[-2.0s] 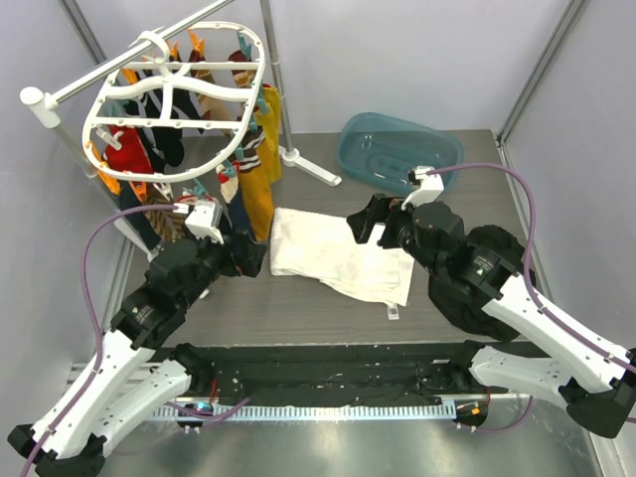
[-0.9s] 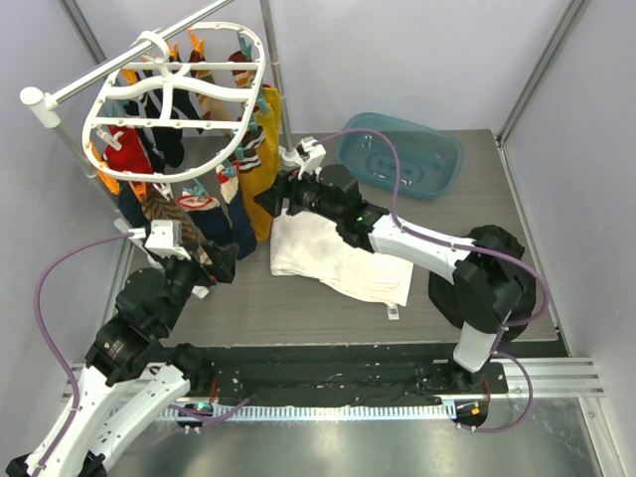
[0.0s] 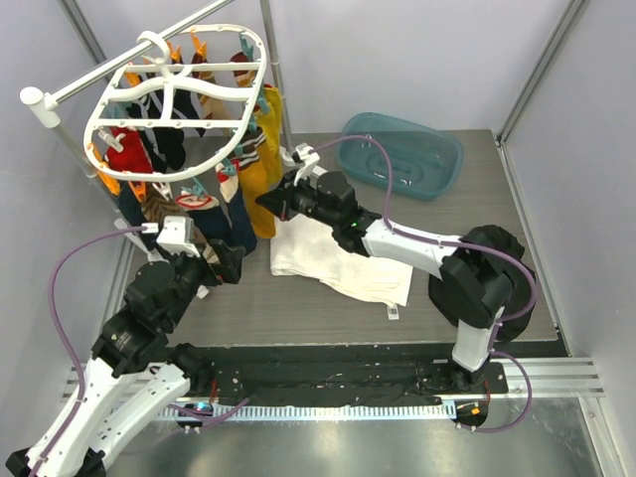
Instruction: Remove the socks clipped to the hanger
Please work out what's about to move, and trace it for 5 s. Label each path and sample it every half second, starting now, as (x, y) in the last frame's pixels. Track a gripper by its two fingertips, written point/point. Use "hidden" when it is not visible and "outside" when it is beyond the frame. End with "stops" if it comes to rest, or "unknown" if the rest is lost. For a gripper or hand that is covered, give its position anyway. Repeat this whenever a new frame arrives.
mustard sock with striped cuff: (255, 193) (254, 203) (250, 214) (248, 222) (253, 229) (254, 230) (254, 231) (258, 245) (264, 265) (271, 278) (274, 280)
robot's left gripper: (205, 244)/(243, 246) (225, 241)/(260, 247) (241, 234)/(260, 236) (263, 245)/(264, 246) (272, 256)/(272, 256) (274, 260)/(274, 260) (274, 261)/(275, 261) (275, 261)/(275, 262) (275, 262)/(275, 262) (277, 269)/(278, 270) (284, 277)/(284, 277)
robot's right gripper: (258, 199)/(258, 199) (258, 202)/(258, 202) (249, 220)/(249, 220) (245, 204)/(262, 192) (244, 153)/(265, 138) (228, 165)/(246, 147) (218, 163)/(234, 147) (226, 151)/(227, 150) (240, 190)/(258, 173) (284, 268)/(291, 237) (283, 285)/(284, 252)

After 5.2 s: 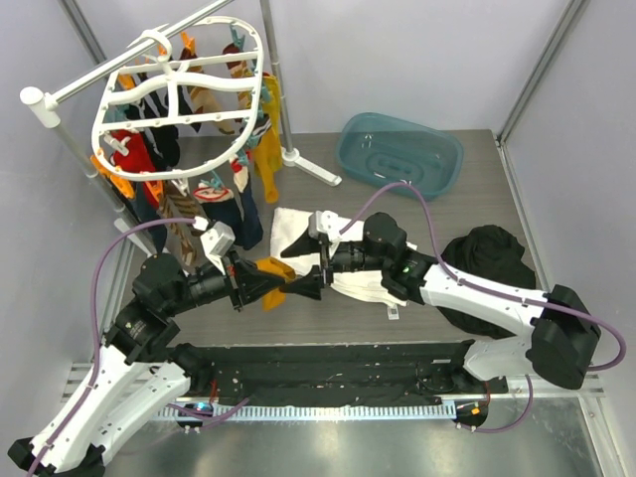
mustard sock with striped cuff: (275, 280) (317, 228) (364, 169) (401, 137) (403, 149) (406, 161) (407, 169) stops
mustard sock with striped cuff: (265, 158) (263, 164) (260, 170) (258, 175) (255, 177) (253, 179) (251, 180) (250, 181) (250, 181) (252, 182) (255, 188)
yellow sock with cartoon print: (270, 131) (270, 136) (270, 142) (269, 147) (268, 149) (266, 151) stops
robot's left gripper: (284, 276)/(284, 277) (269, 255)/(288, 277) (245, 248)/(274, 263) (240, 249)/(271, 262) (239, 249)/(270, 262) (237, 248)/(269, 261) (233, 247)/(265, 259) (233, 247)/(265, 259) (233, 247)/(266, 259) (233, 247)/(265, 259) (228, 245)/(262, 255)
robot's right gripper: (281, 286)/(281, 255) (283, 243)/(283, 243) (363, 146)/(364, 146) (412, 138)/(412, 138) (407, 152)/(420, 157) (361, 148)/(376, 149) (293, 160)/(302, 147) (265, 169)/(272, 151) (258, 170)/(264, 154) (261, 167)/(261, 167) (256, 170)/(256, 170)

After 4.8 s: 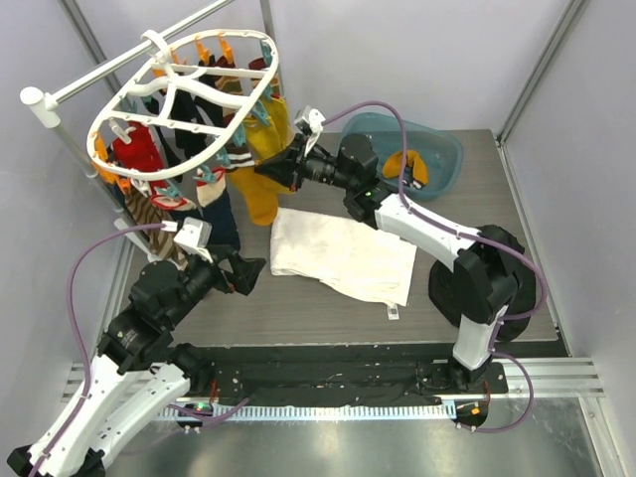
mustard sock with striped cuff: (253, 185) (258, 192) (236, 199) (241, 197) (247, 199) (246, 203) (245, 207) (247, 212) (249, 215) (252, 223) (264, 266)
yellow sock with cartoon print: (266, 154) (262, 155) (256, 162) (250, 167) (246, 169) (247, 169) (250, 169) stops
robot's left gripper: (231, 247)/(264, 258) (224, 237)/(259, 245) (229, 219)/(264, 227) (238, 218)/(264, 223) (240, 215)/(267, 219) (254, 218)/(254, 219) (253, 235)/(254, 235) (258, 244)/(259, 244) stops
robot's right gripper: (257, 166)/(257, 166) (253, 177)/(253, 177) (237, 193)/(237, 193) (239, 191)/(239, 191) (238, 191)/(238, 191) (239, 192)/(239, 192) (245, 179)/(261, 171) (223, 158)/(250, 145) (210, 160)/(238, 144) (222, 147)/(224, 146) (218, 154)/(230, 147)

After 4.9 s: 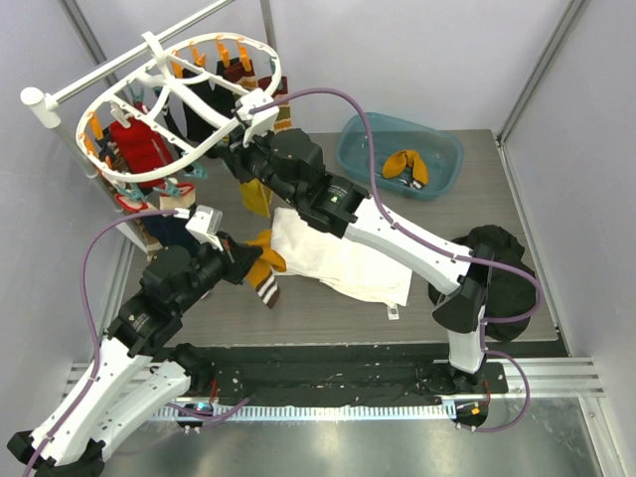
mustard sock with striped cuff: (264, 266) (264, 266) (273, 264) (300, 227) (328, 189) (360, 153) (387, 146) (400, 160) (407, 167) stops
yellow sock with cartoon print: (253, 174) (255, 159) (262, 162) (259, 163) (256, 163) stops
robot's left gripper: (260, 247)/(261, 247) (261, 249)/(262, 249) (270, 258)/(270, 258) (274, 258)/(274, 258) (253, 244)/(280, 258) (234, 239)/(267, 250) stops
robot's right gripper: (220, 148)/(224, 145) (247, 191)/(271, 171) (284, 265)/(297, 234) (275, 271)/(282, 251) (293, 231)/(294, 231) (372, 133)/(372, 133) (401, 118)/(402, 118) (404, 146)/(418, 147) (401, 144)/(422, 146) (316, 154)/(332, 144) (271, 179)/(283, 165)

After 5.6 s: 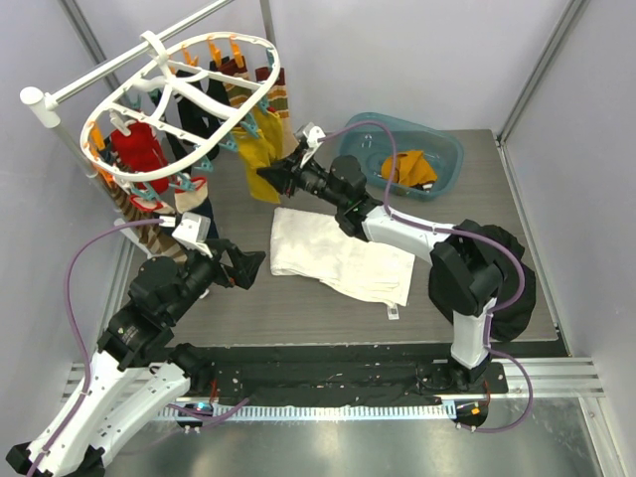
yellow sock with cartoon print: (257, 166) (251, 172) (242, 177) (242, 177) (249, 179) (257, 187) (260, 193) (252, 196) (254, 198) stops
robot's left gripper: (230, 240)/(264, 251) (226, 239)/(261, 248) (226, 221)/(262, 226) (243, 211)/(260, 212) (257, 209)/(257, 209) (259, 223)/(259, 223) (262, 232)/(262, 232) (262, 238)/(262, 238) stops
robot's right gripper: (258, 171)/(261, 168) (248, 177)/(248, 177) (237, 179)/(237, 179) (237, 183)/(237, 182) (241, 180)/(243, 178) (249, 170)/(263, 161) (249, 153)/(269, 143) (259, 141)/(281, 134) (252, 126)/(276, 119) (232, 137)/(258, 127) (218, 144)/(245, 132)

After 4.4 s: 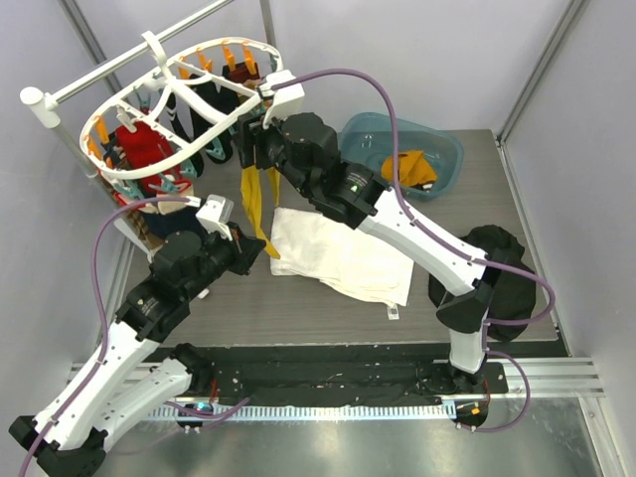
yellow sock with cartoon print: (255, 199) (254, 201) (252, 204) (252, 208) (269, 268) (268, 270) (274, 260) (279, 259) (287, 265) (343, 187) (381, 153)
robot's left gripper: (263, 240)/(263, 241) (263, 241)/(263, 241) (263, 241)/(263, 241) (263, 241)/(263, 241) (263, 242)/(263, 242) (261, 242)/(262, 242) (263, 244)/(263, 244) (275, 250)/(276, 250) (274, 249)/(277, 251) (249, 236)/(279, 249) (246, 237)/(278, 252)
robot's right gripper: (234, 136)/(260, 127) (218, 143)/(245, 131) (222, 141)/(245, 131) (233, 131)/(239, 129) (230, 131)/(240, 127) (236, 168)/(264, 152) (274, 237)/(295, 209) (269, 270)/(283, 239) (276, 249)/(276, 249) (339, 184)/(340, 184) (397, 129)/(398, 129)

